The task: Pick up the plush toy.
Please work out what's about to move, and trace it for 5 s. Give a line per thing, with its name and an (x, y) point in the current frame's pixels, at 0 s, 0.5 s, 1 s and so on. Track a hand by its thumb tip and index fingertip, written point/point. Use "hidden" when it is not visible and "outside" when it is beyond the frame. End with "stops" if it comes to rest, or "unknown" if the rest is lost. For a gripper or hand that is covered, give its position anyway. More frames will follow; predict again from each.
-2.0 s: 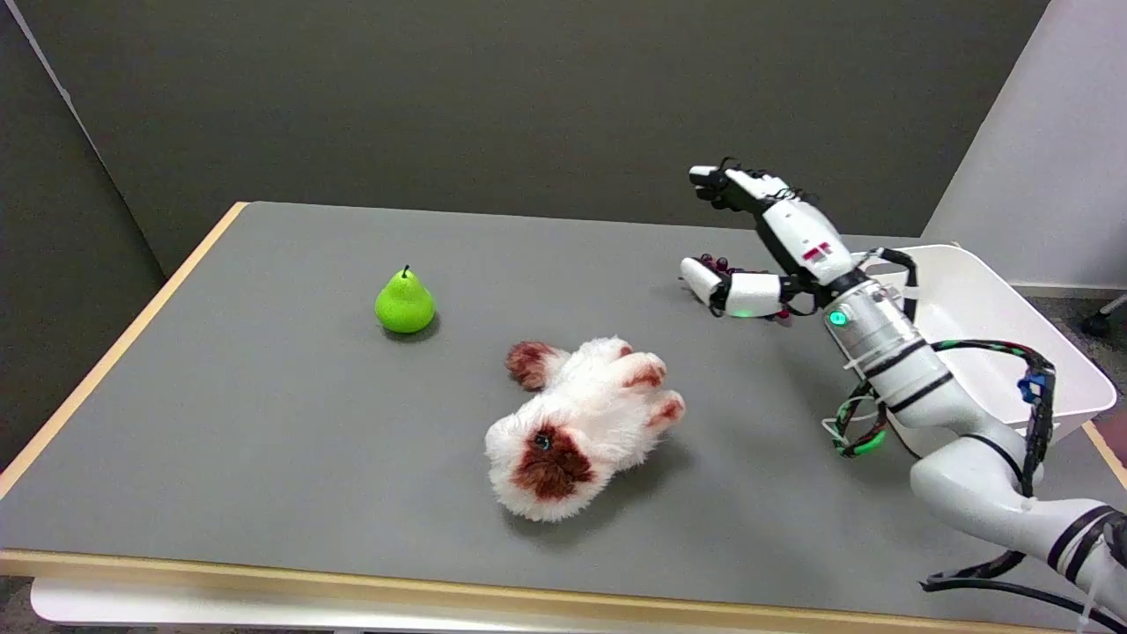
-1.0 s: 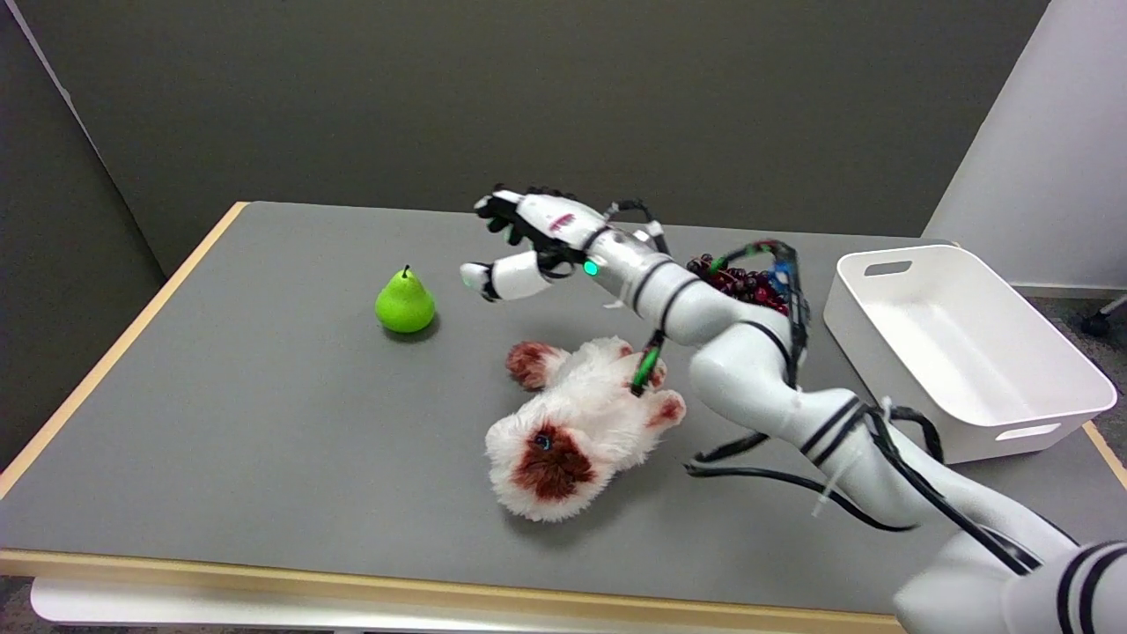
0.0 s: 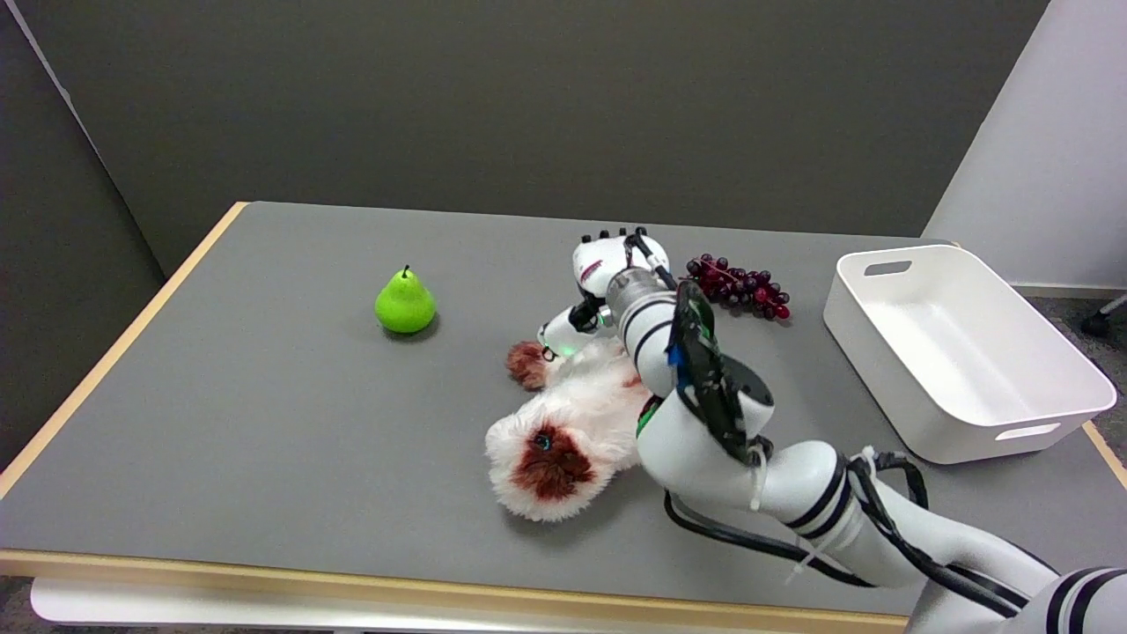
white five-fingered robot hand: (542, 343)/(579, 259) (523, 365)/(563, 276) (514, 372)/(558, 294) (509, 384)/(549, 312) (505, 397)/(541, 328) (512, 402)/(532, 340) (530, 385)/(524, 336) (516, 377)/(506, 328) (509, 378)/(500, 330) (503, 383)/(496, 330) (500, 391)/(494, 326)

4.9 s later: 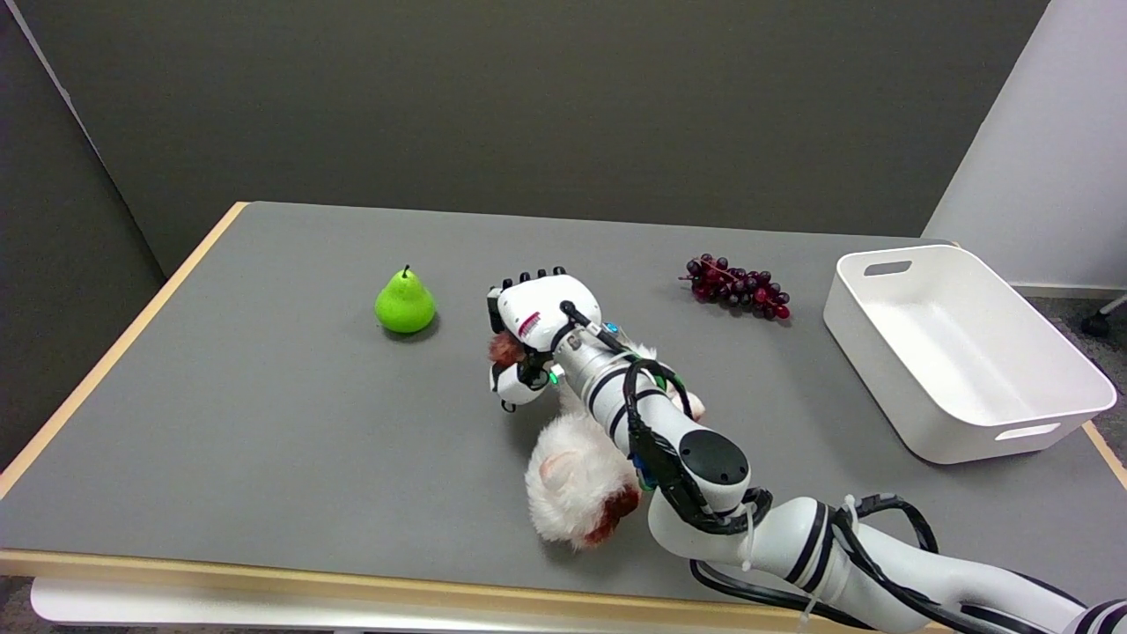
white and brown plush cat: (597, 437) (597, 437) (598, 438) (602, 441) (604, 442) (598, 425) (591, 387) (597, 350) (606, 315) (611, 294) (611, 294)
white five-fingered robot hand: (500, 391)/(495, 328) (499, 390)/(490, 322) (519, 378)/(497, 322) (544, 381)/(517, 332) (558, 368)/(530, 328) (559, 334)/(530, 293) (578, 291)/(550, 250) (622, 246)/(596, 203) (670, 201)/(648, 155) (669, 178)/(676, 107) (616, 209)/(653, 121)

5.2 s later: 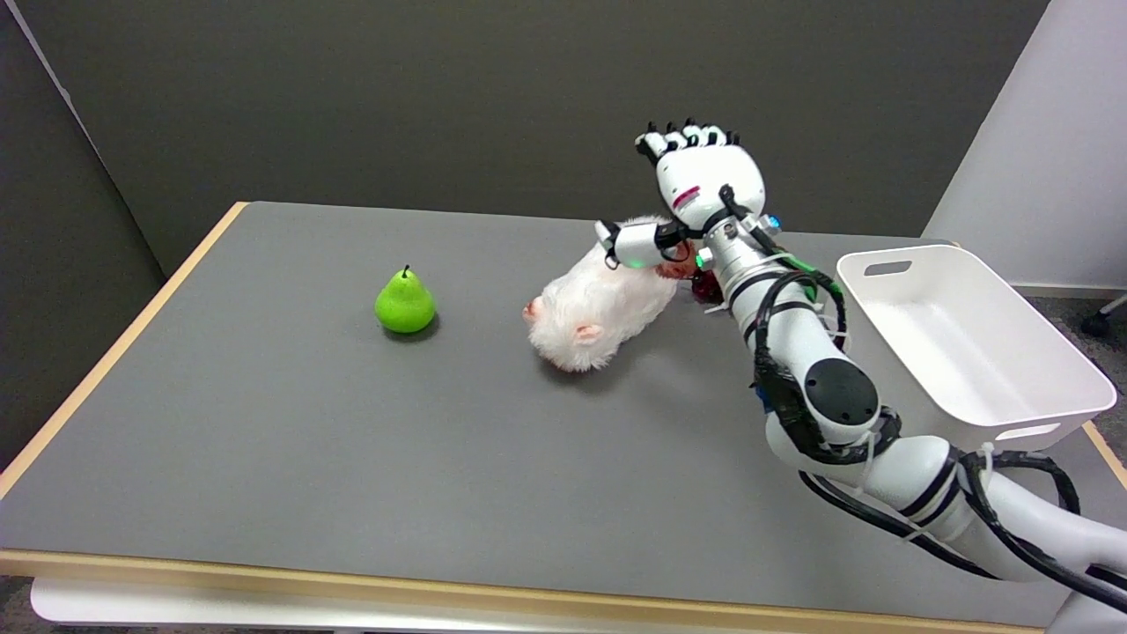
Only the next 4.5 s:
white and brown plush cat: (611, 294) (611, 294) (611, 294) (611, 294) (612, 294) (614, 294) (617, 293) (623, 292) (628, 283) (633, 267)
white five-fingered robot hand: (600, 227)/(639, 144) (572, 252)/(600, 178) (567, 254)/(590, 177) (561, 257)/(579, 177) (566, 261)/(582, 180) (615, 271)/(637, 199) (632, 280)/(655, 214) (656, 288)/(664, 227) (670, 279)/(670, 220) (674, 259)/(674, 198)

